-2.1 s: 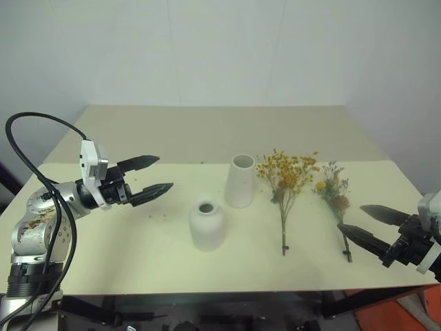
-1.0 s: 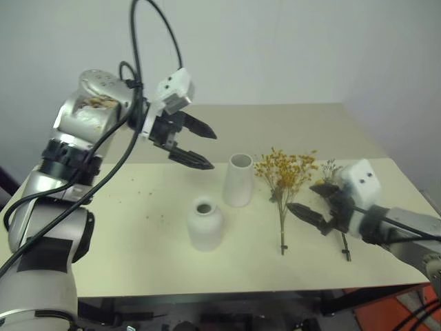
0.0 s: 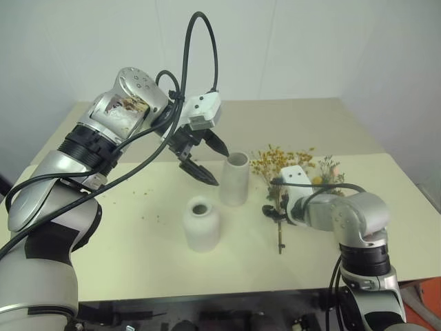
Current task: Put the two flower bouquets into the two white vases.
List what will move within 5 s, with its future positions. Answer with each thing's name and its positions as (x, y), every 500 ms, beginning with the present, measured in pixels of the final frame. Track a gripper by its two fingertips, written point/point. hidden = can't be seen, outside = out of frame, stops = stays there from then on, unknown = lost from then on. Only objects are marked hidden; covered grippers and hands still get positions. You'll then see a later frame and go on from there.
yellow flower bouquet: (281, 186) (283, 185) (291, 159) (328, 66) (327, 40) (279, 54) (248, 78) (234, 90) (237, 107) (239, 124) (241, 138)
left gripper: (229, 156)/(219, 185) (225, 162)/(214, 190) (222, 158)/(213, 186) (209, 152)/(205, 180) (197, 158)/(197, 184) (192, 158)/(195, 183) (192, 159)/(195, 185) (192, 159)/(195, 185) (193, 159)/(196, 185) (194, 159)/(197, 185) (199, 163)/(200, 190)
right gripper: (265, 210)/(283, 196) (277, 203)/(283, 199) (285, 177)/(290, 174) (306, 91)/(311, 90) (279, 65)/(284, 65) (240, 86)/(245, 86) (223, 116)/(230, 115) (210, 128)/(233, 121) (220, 142)/(243, 131) (229, 156)/(252, 140) (246, 172)/(270, 153)

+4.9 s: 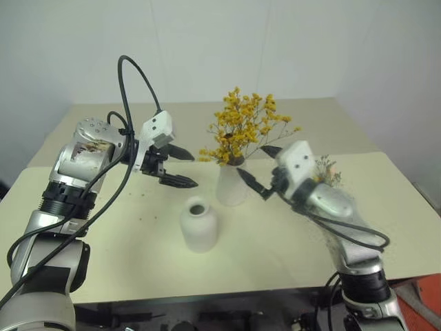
mixed bouquet with pine cone: (329, 198) (330, 198) (330, 198) (329, 198) (328, 197) (387, 131) (347, 79) (278, 81) (209, 82) (181, 95) (182, 116)
left gripper: (195, 159)/(198, 185) (217, 177)/(208, 210) (234, 192)/(215, 229) (233, 194)/(215, 231) (232, 195)/(214, 231) (220, 185)/(205, 224) (181, 183)/(170, 220) (169, 187)/(162, 223) (158, 190)/(153, 226) (154, 187)/(153, 222) (156, 184)/(156, 219)
right gripper: (236, 168)/(260, 148) (285, 190)/(308, 173) (317, 211)/(336, 195) (322, 211)/(333, 201) (327, 211)/(333, 207) (374, 157)/(379, 156) (322, 117)/(328, 115) (262, 125)/(267, 122) (201, 132)/(206, 129) (175, 145)/(180, 141) (178, 160)/(182, 156)

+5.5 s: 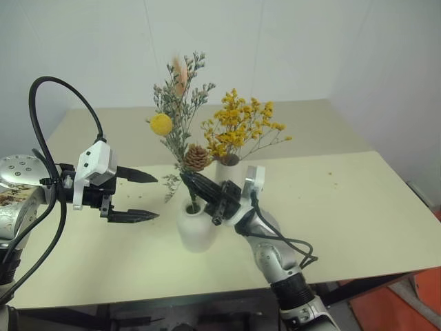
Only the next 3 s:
mixed bouquet with pine cone: (184, 137) (189, 169) (194, 183) (195, 188) stops
left gripper: (158, 181)/(160, 215) (161, 179)/(162, 213) (166, 183)/(167, 217) (168, 185)/(168, 218) (163, 182)/(164, 215) (155, 175)/(157, 208) (145, 166)/(147, 200)
right gripper: (180, 175)/(185, 172) (169, 193)/(187, 166) (190, 210)/(206, 180) (244, 210)/(254, 180) (315, 227)/(328, 196) (322, 235)/(338, 204) (322, 241)/(341, 210)

